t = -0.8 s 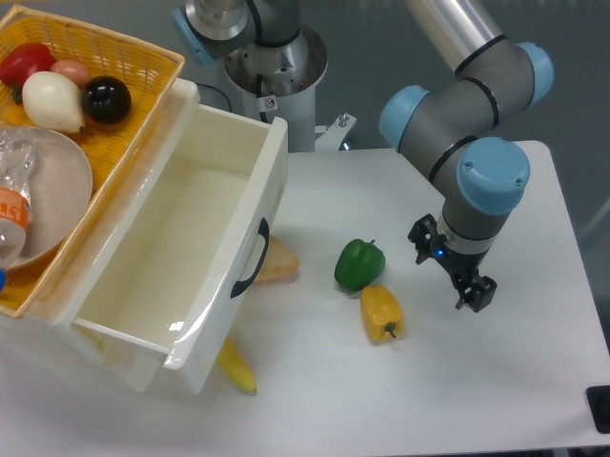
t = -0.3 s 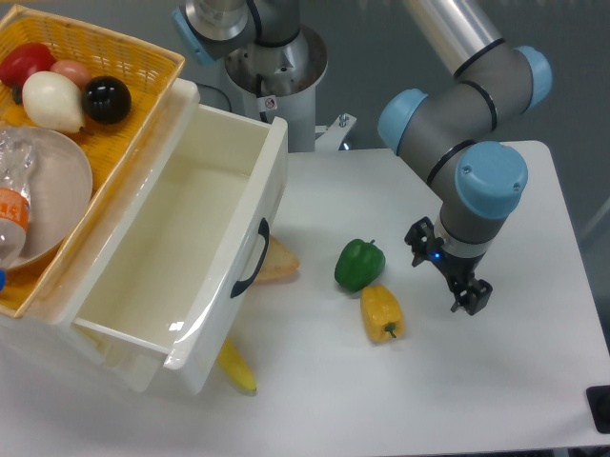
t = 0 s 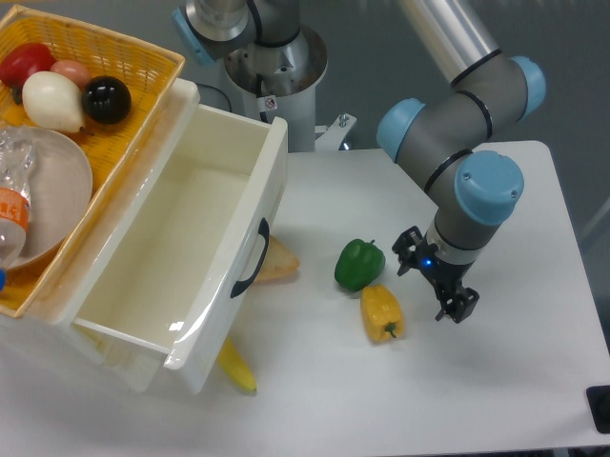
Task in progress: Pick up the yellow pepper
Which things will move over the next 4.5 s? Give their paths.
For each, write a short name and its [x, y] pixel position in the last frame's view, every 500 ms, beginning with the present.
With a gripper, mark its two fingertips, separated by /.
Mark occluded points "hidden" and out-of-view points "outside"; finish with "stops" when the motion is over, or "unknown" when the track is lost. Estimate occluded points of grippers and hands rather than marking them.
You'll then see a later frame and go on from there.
yellow bell pepper: [382, 313] [382, 313] [382, 313] [382, 313] [382, 313] [382, 313] [382, 313] [385, 315] [395, 321] [404, 327]
gripper: [435, 315]/[400, 274] [426, 329]/[392, 289] [406, 325]/[361, 299] [403, 312]/[354, 305] [411, 314]/[360, 311] [415, 314]/[365, 312] [410, 318]/[361, 316] [401, 324]/[369, 322] [399, 331]/[387, 331] [419, 332]/[405, 329]

